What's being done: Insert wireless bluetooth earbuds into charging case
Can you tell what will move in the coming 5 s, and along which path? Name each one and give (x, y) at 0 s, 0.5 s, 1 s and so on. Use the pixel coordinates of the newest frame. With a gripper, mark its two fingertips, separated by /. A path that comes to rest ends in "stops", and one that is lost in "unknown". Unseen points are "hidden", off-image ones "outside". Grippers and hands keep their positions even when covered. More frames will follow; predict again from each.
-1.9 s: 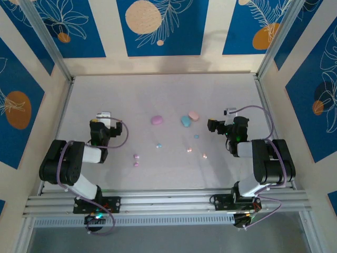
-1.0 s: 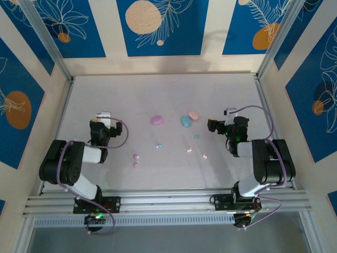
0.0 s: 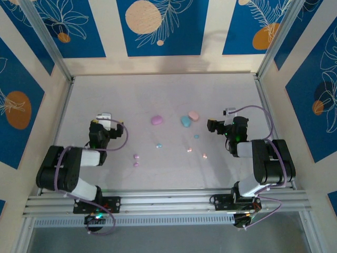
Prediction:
blue charging case: (186, 121) (186, 121) (186, 121) (186, 121) (186, 121) (184, 121) (178, 122) (175, 123) (173, 126) (171, 125) (172, 122)
robot's left gripper: (100, 120)/(118, 121) (94, 115)/(112, 109) (121, 131)/(132, 123) (128, 134)/(140, 128) (133, 133)/(146, 128) (134, 131)/(147, 126) (138, 123)/(149, 120) (161, 123)/(170, 125) (166, 127)/(172, 128) (170, 127)/(172, 127) (169, 120)/(170, 118)
robot's right gripper: (216, 117)/(233, 118) (214, 103)/(229, 107) (195, 113)/(206, 115) (186, 120)/(197, 118) (186, 121)/(196, 117) (187, 120)/(192, 118) (176, 117)/(181, 112) (170, 127)/(174, 120) (170, 126)/(174, 119) (172, 127)/(176, 118) (183, 127)/(189, 116)

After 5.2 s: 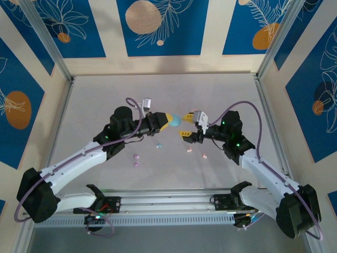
robot's left gripper: (170, 119)/(171, 117) (171, 119)/(172, 117) (171, 118)/(172, 116) (172, 118)/(173, 116) (170, 119)/(173, 116) (162, 120)/(167, 130) (168, 120)/(171, 131) (169, 121)/(171, 129) (169, 121)/(171, 128) (169, 122)/(171, 128) (170, 123)/(171, 131)
robot's right gripper: (181, 124)/(186, 113) (178, 120)/(182, 110) (178, 118)/(182, 109) (177, 118)/(181, 109) (176, 117)/(178, 110) (175, 121)/(175, 115) (175, 121)/(175, 115) (174, 120)/(174, 114) (173, 120)/(174, 114) (174, 121)/(174, 115) (172, 124)/(173, 118)

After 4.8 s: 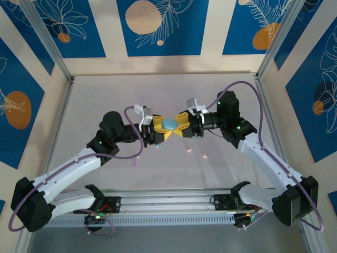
blue charging case: (170, 124) (169, 125) (169, 125) (169, 125) (169, 125) (168, 123) (167, 122) (165, 120) (162, 118) (159, 121) (158, 123)
robot's left gripper: (169, 122)/(171, 130) (170, 123)/(172, 132) (170, 123)/(172, 132) (170, 123)/(171, 131) (170, 125)/(171, 131) (168, 123)/(170, 129) (168, 124)/(170, 130) (166, 122)/(168, 128) (163, 120)/(165, 126) (160, 124)/(163, 129) (159, 125)/(162, 130)
robot's right gripper: (173, 123)/(174, 117) (172, 124)/(173, 118) (172, 122)/(173, 116) (172, 123)/(173, 117) (172, 124)/(173, 118) (173, 118)/(174, 111) (171, 110)/(175, 105) (185, 103)/(193, 96) (206, 106)/(213, 109) (207, 123)/(214, 126) (201, 126)/(208, 129)

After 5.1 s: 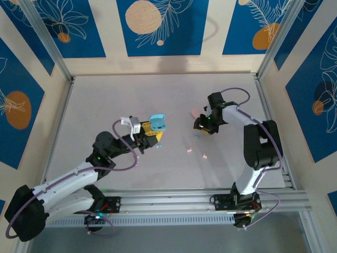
robot's right gripper: (201, 127)/(207, 129) (198, 131)/(205, 133) (195, 133)/(203, 135) (190, 134)/(198, 136) (191, 127)/(198, 127) (191, 132)/(198, 132) (191, 134)/(198, 133) (192, 134)/(199, 133) (193, 134)/(199, 134) stops

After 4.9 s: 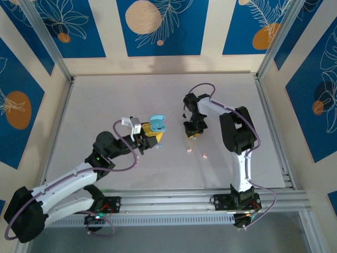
blue earbud: (194, 138) (190, 135) (180, 127) (177, 127) (175, 127) (177, 129) (177, 128) (175, 128) (172, 129) (172, 130) (167, 129)
robot's right gripper: (195, 134)/(199, 133) (192, 133)/(195, 132) (179, 119)/(180, 121) (176, 116)/(177, 119) (174, 118)/(175, 120) (174, 119)/(175, 121) (175, 118)/(175, 120) (175, 116)/(176, 118) (172, 118)/(173, 120) (173, 119)/(175, 121) (167, 118)/(168, 119)

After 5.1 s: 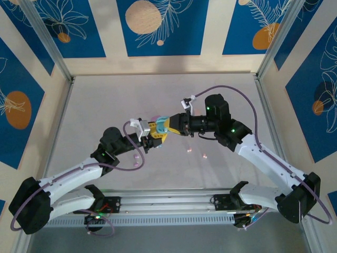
robot's right gripper: (166, 118)/(167, 119) (163, 117)/(164, 119) (163, 118)/(165, 119) (163, 118)/(165, 119) (162, 115)/(165, 116) (162, 117)/(164, 118) (161, 117)/(164, 118) (161, 118)/(166, 119) (162, 120)/(167, 121) (160, 123)/(166, 121) (163, 121)/(168, 119)

